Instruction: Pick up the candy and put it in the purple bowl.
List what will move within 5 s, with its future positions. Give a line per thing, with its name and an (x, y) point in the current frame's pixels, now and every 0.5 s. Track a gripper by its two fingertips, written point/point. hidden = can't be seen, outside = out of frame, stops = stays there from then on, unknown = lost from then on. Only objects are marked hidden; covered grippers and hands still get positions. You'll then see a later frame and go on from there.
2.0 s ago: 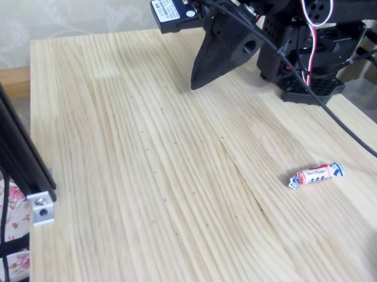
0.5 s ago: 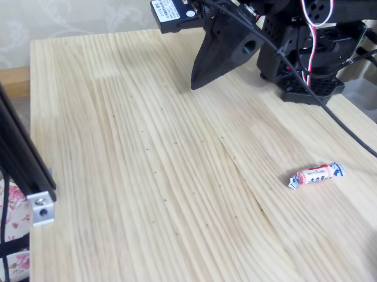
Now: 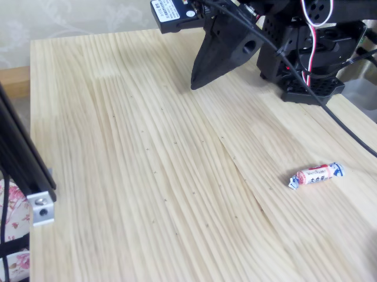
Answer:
black robot gripper: (194, 89)/(192, 86) (194, 89)/(192, 86) (194, 89)/(192, 86) (194, 89)/(192, 86) (194, 89)/(192, 86) (195, 90)/(193, 87) (197, 88)/(196, 85) (201, 84)/(199, 81) (211, 66)/(209, 63) (219, 50)/(216, 46) outside

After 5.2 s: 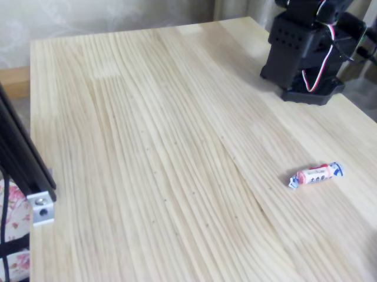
black robot gripper: outside outside outside outside outside (353, 143)/(349, 135) (348, 166)/(331, 148) (343, 177)/(324, 156) (339, 184)/(319, 162) (337, 185)/(317, 164) (338, 177)/(322, 159)

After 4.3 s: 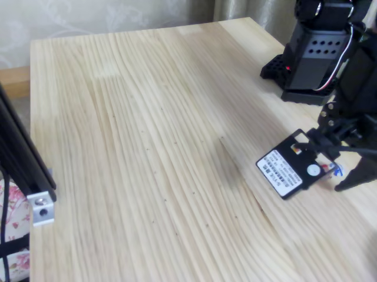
wrapped White Rabbit candy: (316, 175) (319, 171) (322, 166) hidden hidden hidden hidden hidden hidden hidden hidden
black robot gripper: (337, 189)/(316, 166) (338, 180)/(320, 161) (338, 172)/(324, 156) outside outside outside outside outside outside outside outside

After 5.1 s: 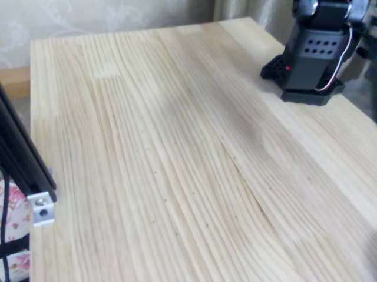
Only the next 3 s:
black robot gripper: outside outside outside (195, 83)/(193, 79) (186, 87)/(184, 84) stops

